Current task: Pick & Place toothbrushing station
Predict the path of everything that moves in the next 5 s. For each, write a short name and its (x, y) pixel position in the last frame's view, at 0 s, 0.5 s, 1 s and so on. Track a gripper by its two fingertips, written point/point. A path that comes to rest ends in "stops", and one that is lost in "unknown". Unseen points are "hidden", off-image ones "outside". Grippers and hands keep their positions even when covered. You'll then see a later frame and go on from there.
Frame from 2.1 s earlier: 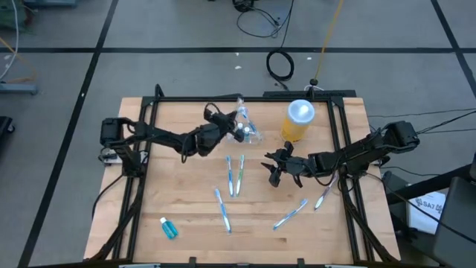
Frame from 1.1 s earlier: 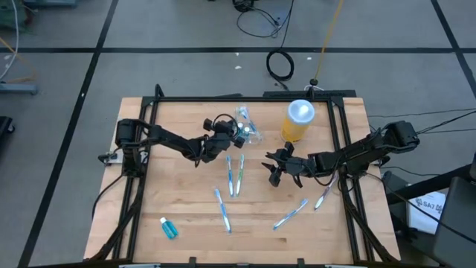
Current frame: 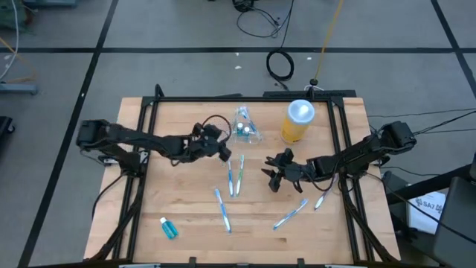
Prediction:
teal mouthwash bottle: (169, 229) (169, 229) (169, 229) (169, 229) (169, 229) (169, 229) (170, 229) (184, 219) (213, 188) (222, 174) (224, 171)
robot's left gripper: (222, 131)/(229, 137) (203, 183)/(203, 190) (169, 202)/(164, 210) (165, 214)/(160, 222) (166, 216)/(160, 223) (168, 219)/(162, 225) (166, 220)/(162, 223) (182, 210)/(178, 213) (210, 177)/(207, 179) (219, 164)/(216, 165) (222, 159)/(219, 160)
robot's right gripper: (261, 169)/(265, 163) (261, 175)/(264, 169) (255, 171)/(258, 164) (255, 170)/(257, 163) (255, 170)/(257, 163) (255, 170)/(258, 163) (255, 170)/(258, 163) (255, 170)/(257, 163) (252, 169)/(255, 165) (244, 165)/(246, 158) (224, 169)/(228, 162)

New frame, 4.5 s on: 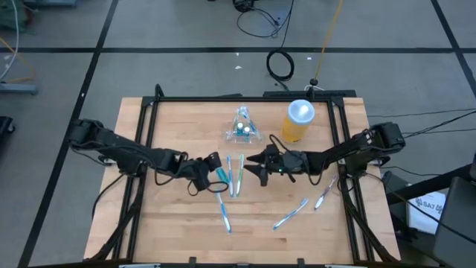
teal mouthwash bottle: (222, 174) (224, 171) (227, 168) (229, 166) (229, 166) (234, 163) (237, 162) (237, 162) (237, 161) (238, 159) (239, 145)
robot's left gripper: (219, 164)/(216, 165) (222, 159)/(219, 160) (223, 156)/(221, 157) (225, 155)/(222, 157) (227, 153)/(222, 159) (220, 155)/(217, 164) (229, 155)/(228, 164) (234, 155)/(234, 164) (234, 156)/(233, 163) (234, 158)/(233, 163) (233, 143)/(234, 148)
robot's right gripper: (244, 165)/(246, 158) (224, 169)/(228, 162) (222, 173)/(224, 166) (223, 171)/(224, 167) (224, 171)/(225, 169) (232, 166)/(233, 163) (234, 164)/(234, 160) (233, 164)/(234, 160) (233, 164)/(234, 160) (233, 164)/(234, 159) (254, 158)/(257, 150)

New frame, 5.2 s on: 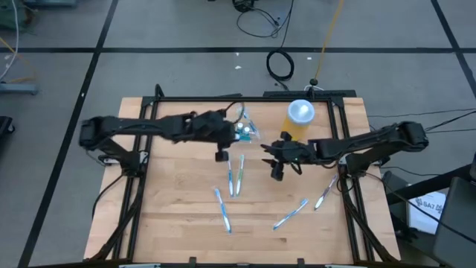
robot's left gripper: (238, 134)/(238, 139) (238, 123)/(238, 127) (236, 128)/(236, 132) (237, 128)/(237, 134) (237, 128)/(237, 135) (231, 122)/(232, 130) (217, 134)/(217, 141) (221, 141)/(222, 148) (222, 148)/(221, 155) stops
robot's right gripper: (262, 159)/(264, 151) (264, 157)/(266, 150) (264, 158)/(266, 150) (263, 157)/(265, 149) (263, 157)/(265, 149) (263, 157)/(265, 149) (261, 171)/(263, 164) (271, 187)/(274, 182) (307, 206)/(315, 205) (325, 191)/(333, 191) (327, 188)/(333, 188)

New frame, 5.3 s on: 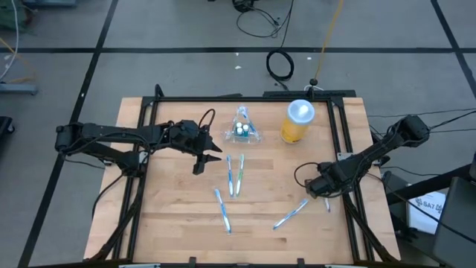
purple and white toothbrush: (325, 193) (313, 177) (286, 154) (276, 145) (266, 137) (256, 128) stops
robot's left gripper: (222, 152)/(221, 159) (222, 152)/(221, 159) (223, 151)/(223, 158) (223, 151)/(223, 158) (224, 149)/(223, 156) (224, 149)/(223, 157) (224, 149)/(223, 157) (223, 150)/(223, 157) (224, 160)/(225, 166) (226, 162)/(230, 165) (225, 161)/(230, 163)
robot's right gripper: (328, 189)/(329, 189) (314, 180)/(315, 180) (286, 155)/(287, 154) (269, 129)/(269, 129) (258, 118)/(258, 118) (257, 126)/(257, 125) (257, 127)/(258, 126) (254, 127)/(259, 123) (255, 135)/(260, 129) (256, 126)/(261, 121) (256, 126)/(262, 121)

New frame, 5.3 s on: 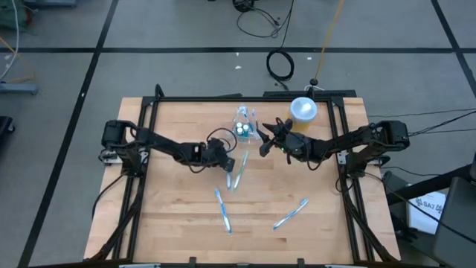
blue and white toothbrush: (228, 170) (219, 165) (224, 147) (229, 128) (228, 119) (226, 112) (228, 113) (231, 116) (231, 120) (231, 124) (230, 124)
robot's left gripper: (225, 157)/(229, 159) (225, 155)/(226, 155) (229, 137)/(229, 137) (234, 123)/(234, 123) (224, 107)/(224, 107) (226, 100)/(226, 101) (230, 102)/(230, 102) (232, 108)/(232, 109) (228, 114)/(229, 115) (227, 117)/(227, 117) (227, 117)/(229, 118)
robot's right gripper: (257, 129)/(262, 124) (253, 142)/(256, 137) (258, 160)/(261, 155) (260, 167)/(263, 162) (260, 162)/(263, 156) (260, 153)/(263, 148) stops

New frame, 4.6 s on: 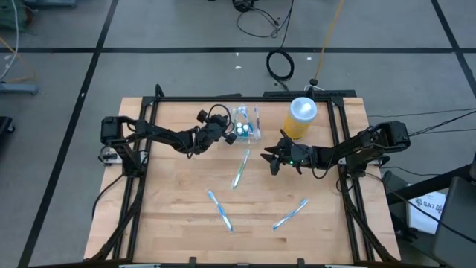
green and white toothbrush: (241, 170) (241, 170) (241, 170) (241, 170) (241, 170) (241, 169) (242, 169) (243, 161) stops
robot's left gripper: (227, 117)/(227, 117) (227, 117)/(229, 119) (226, 120)/(230, 125) (232, 139)/(236, 145) (237, 159)/(241, 164) (239, 166)/(243, 171) (241, 168)/(242, 168) (245, 168)/(245, 168) (240, 151)/(240, 151) (243, 159)/(243, 159) (243, 160)/(243, 160)
robot's right gripper: (260, 154)/(264, 149) (260, 154)/(264, 149) (260, 156)/(263, 151) (260, 157)/(264, 152) (260, 157)/(264, 152) (260, 157)/(264, 151) (260, 157)/(264, 151) (257, 166)/(257, 160) (257, 167)/(257, 159) (253, 160)/(253, 152) (250, 157)/(250, 150)

